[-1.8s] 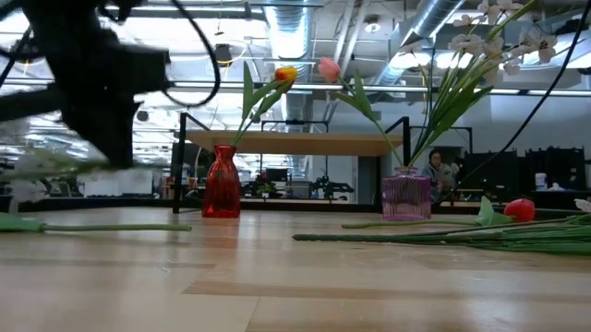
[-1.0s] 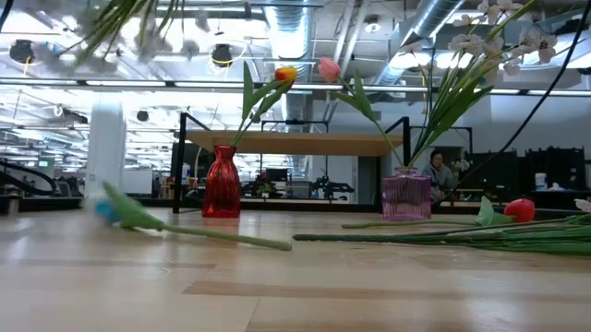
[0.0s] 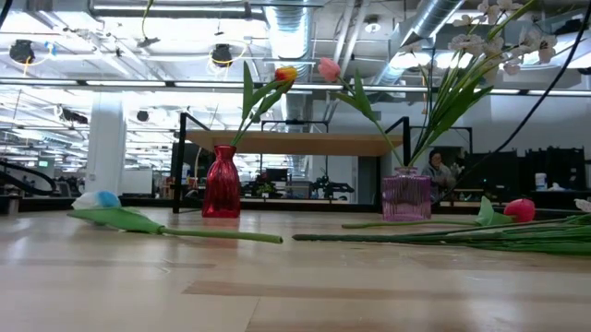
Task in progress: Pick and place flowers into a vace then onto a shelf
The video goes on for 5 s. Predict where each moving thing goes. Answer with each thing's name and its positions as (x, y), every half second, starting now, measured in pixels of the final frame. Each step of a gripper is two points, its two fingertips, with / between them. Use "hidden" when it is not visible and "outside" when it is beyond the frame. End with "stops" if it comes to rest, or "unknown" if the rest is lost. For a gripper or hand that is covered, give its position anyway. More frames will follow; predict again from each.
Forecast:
white blossom bunch with green leaves: (148, 2) hidden hidden hidden hidden hidden hidden hidden hidden (258, 5) hidden

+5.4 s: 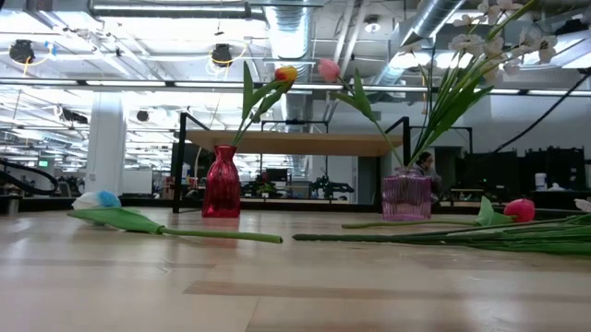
white blossom bunch with green leaves: hidden hidden (409, 5) (404, 11) (400, 17) (407, 28) (408, 38) (404, 46) (401, 52) (399, 56) (397, 60)
robot's right gripper: outside outside (410, 24)/(410, 24) (407, 26)/(407, 26) (399, 41)/(399, 41) (413, 64)/(413, 64) (414, 85)/(414, 85) (404, 87)/(404, 87) (404, 88)/(404, 88) (404, 94)/(404, 94) (402, 97)/(401, 98)

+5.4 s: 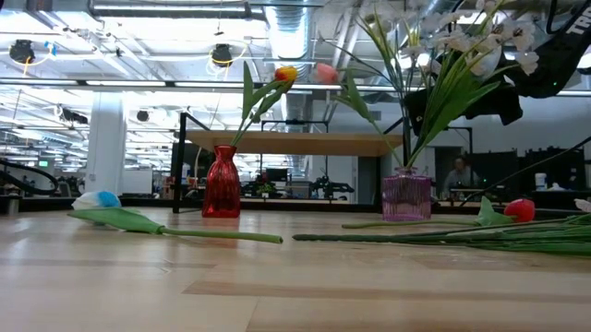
white blossom bunch with green leaves: (395, 63) (394, 69) (393, 77) (390, 86) (383, 93) stops
robot's right gripper: (404, 98)/(400, 101) (407, 97)/(398, 105) (408, 108)/(401, 116) (405, 109)/(399, 116) (399, 109)/(398, 111) (403, 122)/(403, 122) (401, 115)/(399, 117) (405, 109)/(399, 118) (418, 113)/(413, 122) (422, 108)/(419, 117) (428, 127)/(430, 136)

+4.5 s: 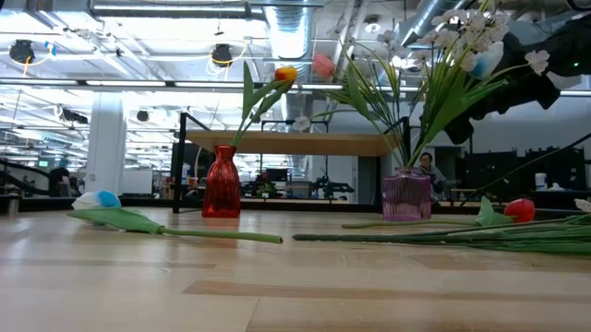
robot's right gripper: (422, 108)/(419, 117) (428, 127)/(430, 136) (445, 90)/(447, 100) (475, 50)/(479, 58) outside outside outside outside outside outside outside

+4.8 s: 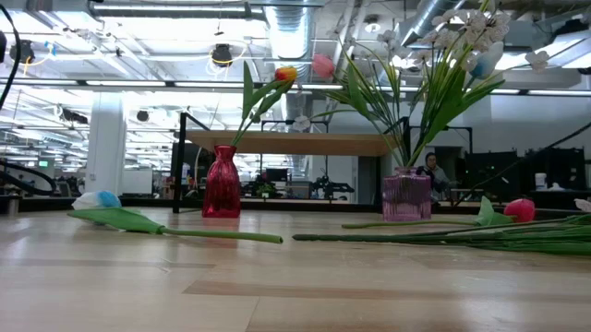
white blossom bunch with green leaves: (522, 236) (522, 236) (522, 236) (522, 236) (522, 236) (522, 236) (522, 236) (522, 234) (524, 215) (534, 170) (534, 138)

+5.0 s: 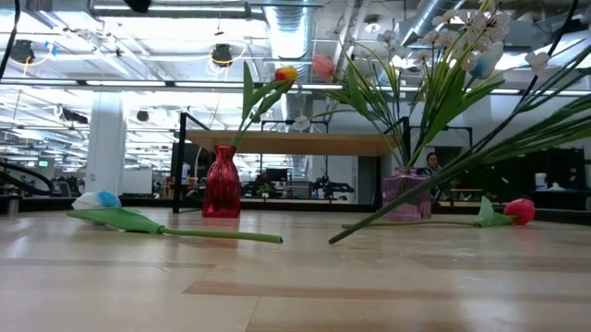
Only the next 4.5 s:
white blossom bunch with green leaves: (534, 138) (523, 101) (510, 90) (508, 89) (508, 89) (507, 87) (510, 86) (517, 94) (523, 92) (545, 48)
robot's left gripper: outside outside outside (384, 45)/(367, 2) (438, 83)/(428, 45) (479, 85)/(478, 46) (471, 91)/(470, 72) (470, 93)/(470, 93) (470, 92)/(470, 92) outside

